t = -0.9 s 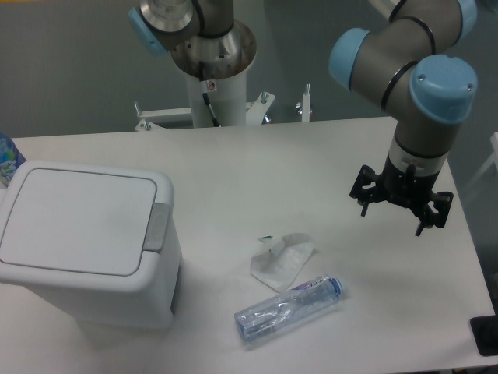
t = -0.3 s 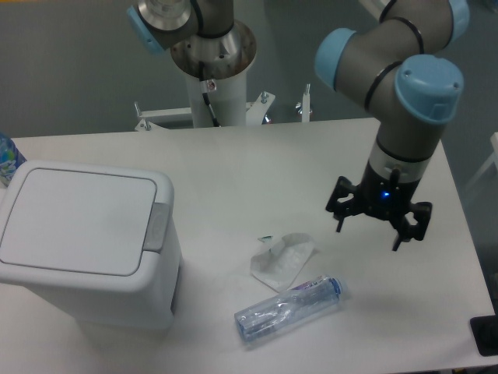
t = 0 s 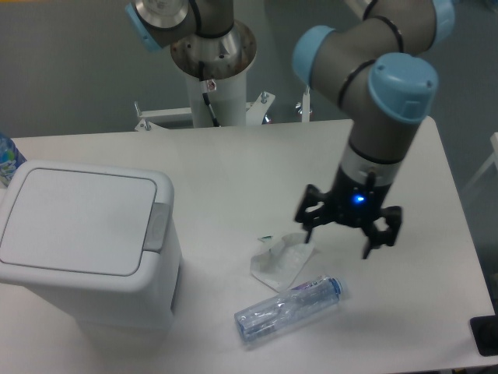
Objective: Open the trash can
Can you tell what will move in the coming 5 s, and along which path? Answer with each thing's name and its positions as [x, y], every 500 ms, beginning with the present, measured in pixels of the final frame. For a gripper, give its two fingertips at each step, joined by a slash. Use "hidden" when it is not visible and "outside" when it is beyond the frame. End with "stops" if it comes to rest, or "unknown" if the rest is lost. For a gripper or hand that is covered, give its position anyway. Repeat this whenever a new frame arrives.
white trash can lid: [79, 221] [79, 221] [79, 221] [79, 221] [79, 221] [79, 221] [79, 221] [60, 211] [23, 192] [9, 189] [9, 189]
gripper: [366, 252]/[312, 239] [318, 254]/[263, 244] [261, 261]/[202, 249] [229, 248]/[171, 234] [231, 247]/[174, 234] [231, 245]/[173, 235] [223, 244]/[165, 234] [220, 246]/[163, 236] [222, 246]/[164, 236] [282, 241]/[225, 237] [402, 226]/[346, 221]

